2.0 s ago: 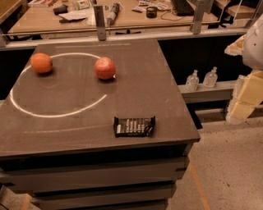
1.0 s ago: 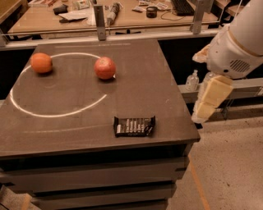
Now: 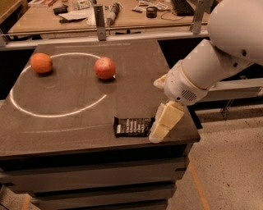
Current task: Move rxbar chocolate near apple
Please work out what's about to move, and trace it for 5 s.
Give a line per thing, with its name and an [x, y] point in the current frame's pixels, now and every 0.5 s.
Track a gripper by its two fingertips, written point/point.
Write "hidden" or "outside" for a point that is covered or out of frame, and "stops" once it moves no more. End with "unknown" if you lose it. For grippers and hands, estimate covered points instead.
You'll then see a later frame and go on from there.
black rxbar chocolate bar: [134, 127] [134, 127] [134, 127] [135, 127] [138, 125] [139, 122] [138, 119] [141, 117] [144, 115] [149, 112] [149, 115]
robot gripper with yellow fingers: [154, 140]/[155, 84] [140, 150]/[141, 96] [136, 142]/[137, 112] [136, 133]/[136, 121] [137, 130]/[137, 120] [138, 128]/[137, 119] [137, 125]/[137, 116] [139, 120]/[139, 113] [143, 116]/[143, 110] [147, 112]/[147, 107] [148, 115]/[148, 109]

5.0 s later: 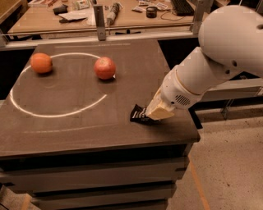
black rxbar chocolate bar: [149, 115] [149, 116] [150, 116] [153, 112] [155, 111] [155, 111] [155, 111] [152, 115] [152, 116] [152, 117] [155, 107]
robot gripper with yellow fingers: [148, 115]/[148, 109] [147, 118]/[147, 111] [150, 119]/[150, 112] [154, 130]/[158, 103] [159, 140]/[168, 87] [156, 139]/[164, 88] [152, 137]/[159, 92] [151, 134]/[156, 98] [151, 130]/[155, 102] [151, 125]/[154, 106] [155, 114]/[158, 97]

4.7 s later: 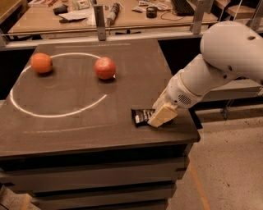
black rxbar chocolate bar: [152, 117] [157, 102] [155, 87] [151, 76] [142, 75] [134, 74] stops
robot gripper with yellow fingers: [152, 124]/[154, 107] [157, 109]/[160, 93] [155, 93]/[158, 77] [151, 82]/[154, 67] [142, 81]/[145, 67] [134, 80]/[138, 67] [133, 80]/[137, 67] [132, 81]/[136, 68] [132, 80]/[136, 68] [132, 82]/[139, 65] [130, 88]/[145, 54]

